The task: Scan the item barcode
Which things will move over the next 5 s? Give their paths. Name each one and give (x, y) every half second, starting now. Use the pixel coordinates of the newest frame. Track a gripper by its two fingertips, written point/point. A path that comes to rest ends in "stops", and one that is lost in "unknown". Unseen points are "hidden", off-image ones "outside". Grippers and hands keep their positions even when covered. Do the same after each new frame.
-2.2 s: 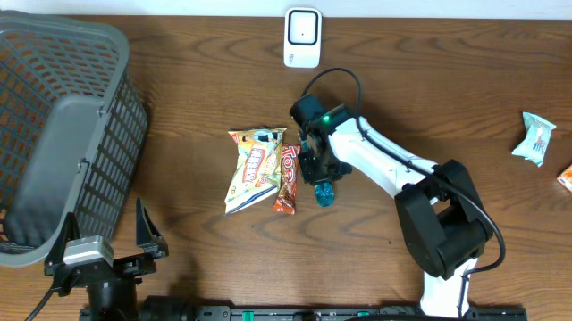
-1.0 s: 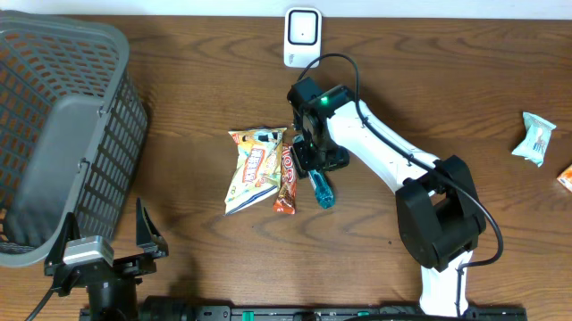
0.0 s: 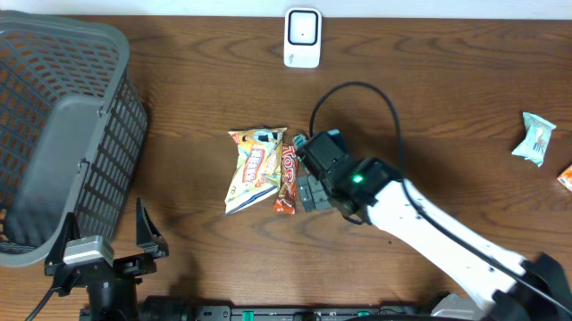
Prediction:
teal mouthwash bottle: (314, 172) (314, 172) (315, 171) (315, 171) (316, 170) (322, 169) (302, 185) (314, 183) (325, 181) stops
red candy bar: (287, 178) (287, 178) (287, 178) (287, 178) (287, 178) (288, 179) (290, 180) (300, 174) (311, 168) stops
robot's right gripper: (309, 189)/(352, 178) (306, 190)/(341, 180) (311, 191)/(333, 184) (316, 190)/(328, 185) (319, 191)/(330, 187) (324, 192)/(335, 188) (311, 192)/(318, 186) (317, 183)/(325, 176) (339, 205)/(349, 200) (337, 214)/(363, 200) (344, 203)/(354, 198)

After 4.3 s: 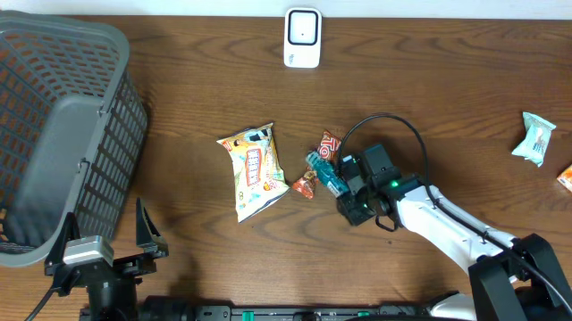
teal mouthwash bottle: (333, 180) (330, 181) (327, 182) (312, 206) (318, 196) (338, 177) (347, 175) (347, 175) (347, 175) (347, 174) (343, 170)
red candy bar: (317, 164) (315, 165) (313, 166) (294, 202) (301, 190) (322, 160) (330, 155) stops
robot's right gripper: (340, 208)/(355, 200) (342, 211)/(361, 201) (345, 204)/(354, 199) (318, 218)/(324, 213) (325, 212)/(331, 206) (353, 200)/(365, 194) (343, 188)/(371, 177) (324, 163)/(355, 149) (324, 163)/(348, 152) (332, 172)/(341, 167) (323, 163)/(328, 162)

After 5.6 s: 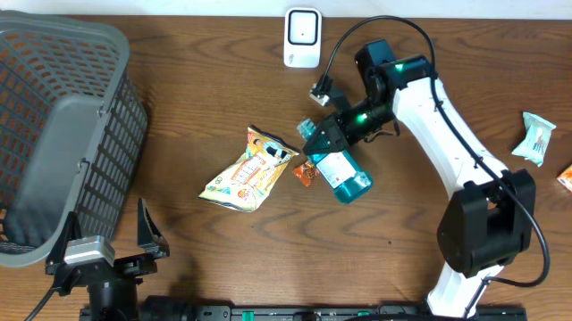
teal mouthwash bottle: (337, 163) (323, 103) (308, 43) (307, 36) (305, 29) (329, 25) (431, 28) hidden (535, 130) stops
pale mint wipes packet: (534, 138) (534, 138) (534, 138) (534, 138) (534, 138) (534, 138) (534, 138) hidden (559, 158) stops
robot's right gripper: (307, 150)/(311, 148) (285, 109)/(291, 101) (288, 21)/(293, 14) (282, 5)/outside (284, 12)/(285, 5) (293, 20)/(294, 12) (464, 28)/(473, 21) (514, 95)/(526, 95) (505, 108)/(551, 113) (406, 74)/(445, 99) (289, 134)/(326, 149)

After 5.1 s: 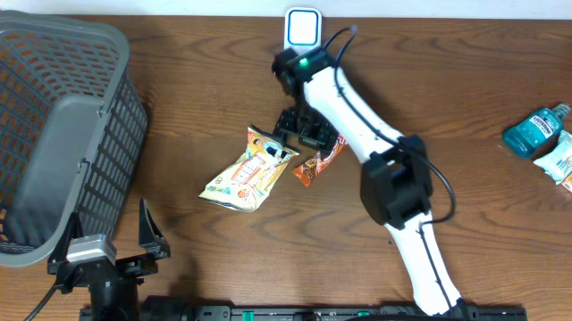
red candy bar: (323, 156) (322, 156) (294, 141) (257, 131) (266, 160) (272, 177) (274, 179) stops
yellow snack bag: (250, 171) (247, 175) (241, 174) (230, 176) stops
robot's right gripper: (289, 147)/(321, 159) (312, 169)/(313, 169) (293, 154)/(293, 154) (259, 144)/(259, 144) (267, 186)/(267, 186) (275, 194)/(283, 186) (274, 169)/(287, 155) (321, 165)/(346, 138) (295, 180)/(320, 159) (262, 199)/(285, 174) (267, 188)/(278, 180)

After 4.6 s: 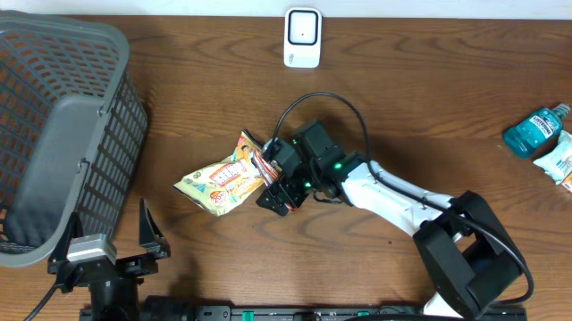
red candy bar: (274, 179) (277, 181) (290, 194) (306, 210) (320, 179) (322, 99) (324, 52) (325, 46) hidden (508, 127) (508, 127)
robot's right gripper: (259, 202)/(280, 179) (271, 186)/(273, 184) (277, 187)/(277, 187) (292, 224)/(292, 224) (314, 181)/(314, 181) (325, 107)/(325, 107) (322, 38)/(322, 38) (333, 33)/(333, 33) (410, 80)/(410, 80) (513, 121)/(523, 121) (465, 51)/(511, 65)

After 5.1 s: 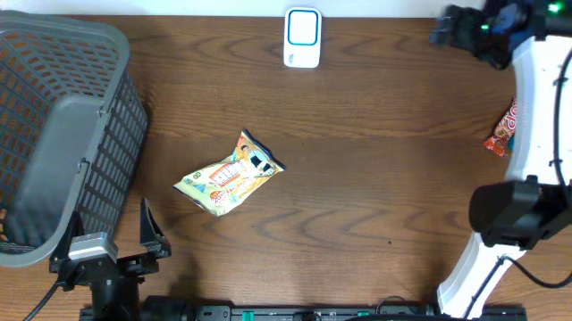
yellow snack bag: (230, 176) (230, 176) (236, 177) (272, 176) (324, 155) (321, 153) (318, 150) (313, 138) (317, 132) (306, 129) (282, 122)
robot's right gripper: (425, 34)/(467, 48) (227, 133)/(270, 138) (217, 165)/(252, 183) (277, 154)/(278, 154) (315, 126)/(353, 113) (322, 158)/(341, 150) (325, 164)/(325, 164) (307, 145)/(307, 145) (305, 139)/(305, 139) (325, 129)/(325, 129) (281, 133)/(281, 133)

